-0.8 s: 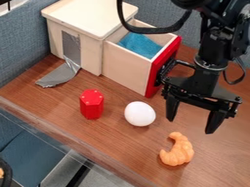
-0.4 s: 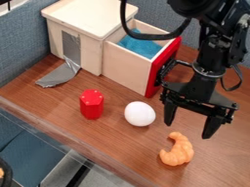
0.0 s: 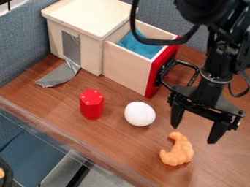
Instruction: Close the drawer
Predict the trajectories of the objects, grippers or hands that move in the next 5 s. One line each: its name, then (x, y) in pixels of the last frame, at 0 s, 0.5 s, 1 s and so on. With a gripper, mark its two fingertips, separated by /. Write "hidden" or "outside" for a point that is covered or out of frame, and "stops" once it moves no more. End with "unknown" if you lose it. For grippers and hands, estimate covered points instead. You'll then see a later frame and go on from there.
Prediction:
wooden drawer with red front: (144, 59) (144, 59) (144, 59) (144, 59) (144, 59) (142, 59) (136, 56) (131, 53) (125, 50) (115, 46) (112, 44)
black robot gripper: (174, 127)/(211, 142) (187, 122)/(222, 138) (203, 115)/(236, 128) (210, 110)/(242, 122) (211, 108)/(239, 119) (197, 103)/(225, 112) (189, 97)/(216, 105) (180, 90)/(207, 99) (171, 84)/(198, 92) (158, 83)/(184, 91) (154, 82)/(180, 89)

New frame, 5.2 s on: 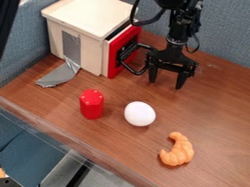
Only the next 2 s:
wooden drawer with red front: (110, 44) (106, 42) (104, 41) (102, 40) (102, 39)
black robot gripper: (152, 82)/(178, 89) (147, 73)/(173, 79) (144, 72)/(170, 77) (140, 72)/(166, 78) (141, 73)/(170, 78)

